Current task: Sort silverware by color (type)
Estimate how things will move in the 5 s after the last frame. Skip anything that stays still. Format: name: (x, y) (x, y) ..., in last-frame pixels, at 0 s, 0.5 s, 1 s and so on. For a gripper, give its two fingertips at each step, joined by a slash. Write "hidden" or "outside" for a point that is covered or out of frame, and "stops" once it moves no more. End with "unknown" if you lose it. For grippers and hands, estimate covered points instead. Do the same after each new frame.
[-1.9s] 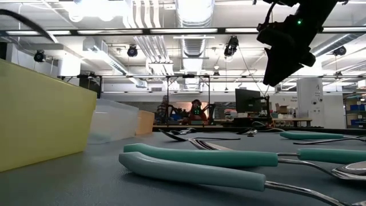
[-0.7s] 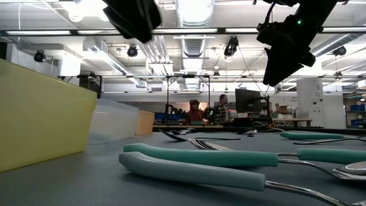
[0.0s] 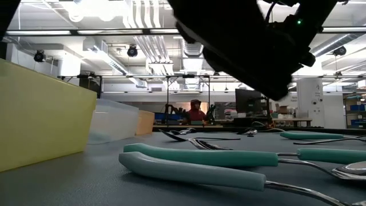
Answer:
teal-handled spoon: (297, 153) (296, 152) (294, 152) (294, 151) (287, 131) (244, 60) (169, 74) (94, 89) hidden hidden hidden
robot's left gripper: (282, 95)/(285, 87) (333, 144)/(344, 146) (323, 131)/(333, 131) (297, 165)/(304, 168) (309, 133)/(310, 132) (218, 63)/(218, 63) (159, 68)/(159, 67) (82, 90)/(82, 90) (66, 97)/(64, 95) (109, 69)/(103, 64) (163, 89)/(156, 87)

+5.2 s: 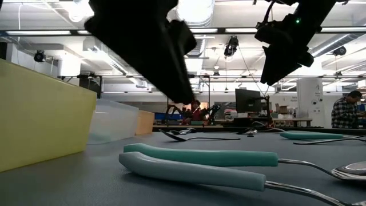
teal-handled spoon: (243, 159) (243, 159) (231, 112) (210, 33) hidden hidden hidden hidden hidden hidden hidden
robot's left gripper: (188, 102)/(183, 100) (205, 160)/(201, 167) (206, 165)/(205, 167) (206, 28)/(205, 26) (110, 64)/(108, 63) (70, 97)/(68, 96) (86, 77)/(82, 76) (129, 52)/(121, 45) (199, 64)/(194, 53) (208, 152)/(198, 161) (213, 174)/(206, 188)

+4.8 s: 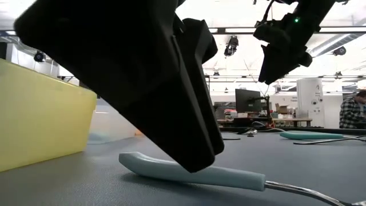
pale blue-handled spoon: (243, 180) (240, 180) (236, 115) (222, 32) (163, 57) (132, 76) hidden hidden hidden hidden hidden
robot's left gripper: (214, 153)/(206, 162) (212, 191)/outside (217, 185)/(216, 187) (198, 35)/(197, 34) (155, 58)/(154, 58) (120, 79)/(120, 79) (112, 94)/(112, 95) (123, 95)/(127, 94) (146, 94)/(149, 90) (160, 101)/(160, 98) (191, 115)/(191, 113)

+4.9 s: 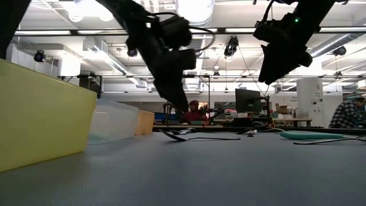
plain metal spoon: (196, 138) (196, 138) (196, 138) (177, 118) (146, 84) (37, 60) hidden hidden hidden hidden hidden
robot's left gripper: (187, 111)/(187, 108) (204, 123)/(208, 124) (200, 141)/(203, 141) (200, 126)/(200, 126) (153, 85)/(153, 85) (44, 62)/(44, 62) outside (38, 57)/(33, 53) (90, 34)/(89, 32) outside outside

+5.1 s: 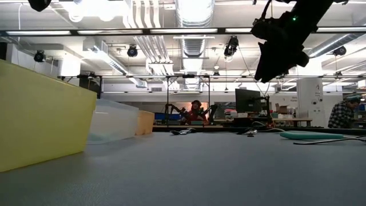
teal-handled spoon: (323, 136) (323, 136) (323, 136) (323, 136) (322, 136) (322, 136) (303, 117) (272, 84) (224, 67) (166, 58) (107, 50)
plain metal spoon: (340, 140) (340, 140) (340, 140) (340, 140) (338, 140) (337, 140) (326, 140) (310, 139) (302, 139) (299, 139) (296, 139)
robot's left gripper: outside (71, 0)/outside (80, 26)/(79, 23) (82, 24)/(81, 20) (82, 18)/(81, 14) (82, 19)/(82, 15) (83, 21)/(83, 18) (83, 21)/(83, 18) (83, 22)/(83, 18) (83, 22)/(83, 19) (82, 13)/(81, 10)
robot's right gripper: (257, 81)/(262, 83) (257, 102)/(264, 104) (294, 110)/(303, 111) (306, 113)/(315, 113) (314, 138)/(321, 136) (323, 155)/(324, 153) (280, 115)/(282, 115) (262, 78)/(263, 78) (202, 18)/(203, 20) (146, 22)/(148, 25) (104, 36)/(105, 39)

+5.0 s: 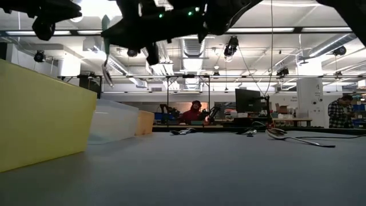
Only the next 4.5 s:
teal-handled spoon: (107, 50) (95, 73) hidden hidden hidden hidden hidden hidden hidden hidden
plain metal spoon: (296, 139) (296, 139) (296, 139) (296, 139) (296, 139) (288, 138) (274, 136) (187, 62) (136, 34) (43, 30)
robot's left gripper: (82, 13)/(81, 10) outside outside (74, 8)/(73, 5) (74, 9)/(74, 6) (74, 9)/(74, 6) (74, 9)/(74, 6) (78, 18)/(78, 14) (96, 17)/(96, 12) (94, 19)/(93, 14)
robot's right gripper: (104, 36)/(105, 39) (89, 66)/(95, 74) (177, 93)/(183, 93) (243, 114)/(251, 112) (287, 137)/(297, 136) (293, 152)/(299, 151) (269, 136)/(269, 136) (175, 59)/(175, 59) (131, 31)/(131, 31) (56, 6)/(56, 6)

